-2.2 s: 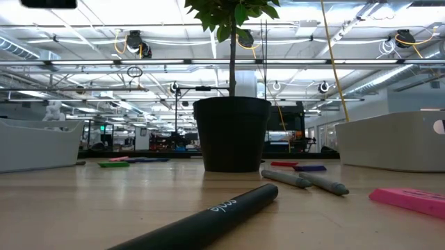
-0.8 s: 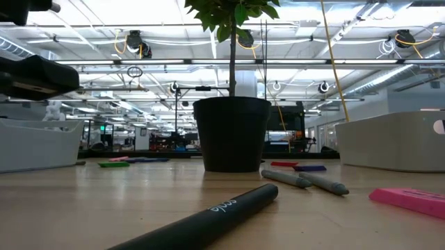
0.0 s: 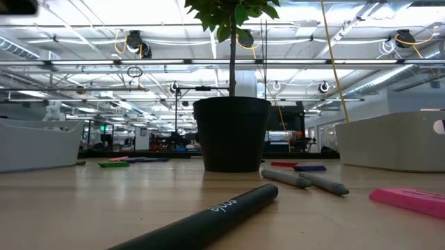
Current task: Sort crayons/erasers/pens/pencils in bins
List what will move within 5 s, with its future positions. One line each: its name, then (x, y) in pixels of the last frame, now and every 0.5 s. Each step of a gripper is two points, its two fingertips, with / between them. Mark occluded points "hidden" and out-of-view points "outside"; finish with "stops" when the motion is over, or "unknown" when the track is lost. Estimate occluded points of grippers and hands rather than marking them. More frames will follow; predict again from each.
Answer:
robot's right gripper: outside outside outside outside outside outside outside outside outside outside (329, 116)/(373, 129)

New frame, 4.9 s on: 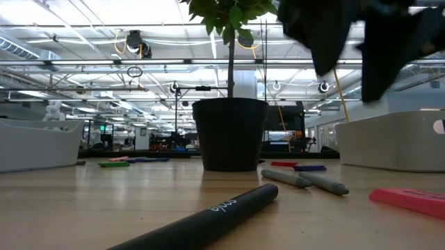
gray crayon: (324, 183) (324, 183) (323, 184) (341, 184) (323, 74) hidden hidden hidden hidden hidden hidden
pink eraser: (412, 201) (412, 201) (412, 201) (412, 201) (422, 201) stops
robot's right gripper: (326, 78)/(371, 100) (296, 174)/(333, 177) (312, 184)/(331, 186) (338, 199)/(343, 199) (317, 106)/(321, 107) outside outside outside outside outside outside

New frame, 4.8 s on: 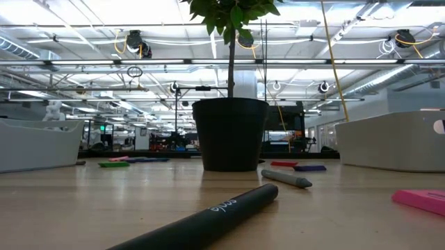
gray crayon: (286, 178) (286, 178) (286, 178) (286, 178) (286, 178) (286, 178) (286, 178) (286, 178) (286, 178) (286, 178) (223, 168)
robot's left gripper: outside outside outside outside outside outside outside (266, 146)/(309, 125) (263, 165)/(299, 148) (245, 193)/(279, 183) (219, 159)/(221, 159)
robot's right gripper: outside outside outside outside outside outside/(426, 30) outside outside/(366, 11) outside/(354, 16) outside/(349, 6) outside

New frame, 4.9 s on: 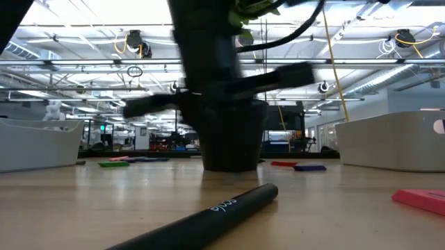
gray crayon: (233, 170) (184, 157) (186, 178) (180, 179) (161, 177) (127, 140) hidden hidden hidden hidden hidden
robot's left gripper: (230, 173)/(235, 172) (190, 147)/(195, 146) (174, 152)/(193, 152) (193, 174)/(217, 172) (143, 190)/(155, 194) (122, 142)/(124, 142) outside outside outside outside (260, 78)/(314, 29)
robot's right gripper: outside outside outside outside outside outside outside outside outside/(281, 43) outside outside

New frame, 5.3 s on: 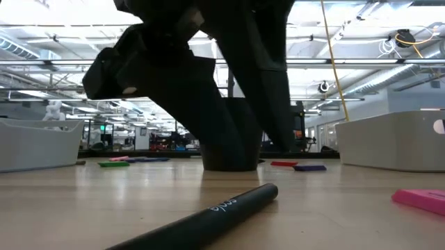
black pen with white lettering: (200, 222) (200, 222) (200, 222) (205, 223) (207, 191) (195, 106) (45, 161) (56, 167) stops
robot's left gripper: (240, 155)/(282, 137) outside (380, 32)/(395, 23) (228, 182)/(258, 179) (207, 232)/(218, 232) (180, 113)/(183, 112) (81, 45)/(81, 45) (48, 72)/(49, 72) (104, 96)/(104, 95) (93, 150)/(96, 152) (102, 154)/(106, 155)
robot's right gripper: outside outside outside outside outside outside outside/(426, 36) (370, 23)/(351, 54) (345, 32)/(333, 59) (343, 28)/(333, 57) (341, 29)/(332, 57)

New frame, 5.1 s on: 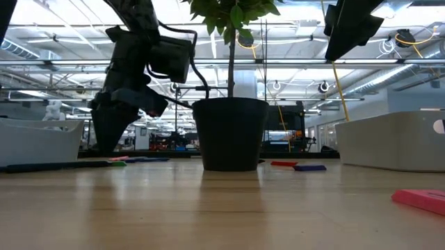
black pen with white lettering: (56, 167) (56, 167) (63, 165) (69, 132) (49, 75) (24, 88) hidden hidden hidden hidden hidden
pink eraser: (424, 201) (424, 201) (424, 201) (424, 201) (424, 201) (424, 201) (425, 202) (426, 202) (430, 202) (437, 201) hidden
robot's left gripper: (102, 154)/(106, 155) (92, 171)/(96, 173) (99, 173)/(101, 173) (117, 145)/(119, 145) (77, 70)/(78, 70) (29, 104)/(31, 104) (18, 117)/(24, 118) (18, 117)/(24, 117) (22, 118)/(27, 117) (24, 115)/(30, 114) (30, 111)/(36, 109)
robot's right gripper: (340, 29)/(332, 58) (341, 29)/(332, 58) (343, 31)/(333, 59) (344, 31)/(332, 58) (342, 14)/(330, 50) outside/(331, 37) (377, 98)/(441, 109) (402, 196)/outside outside outside outside

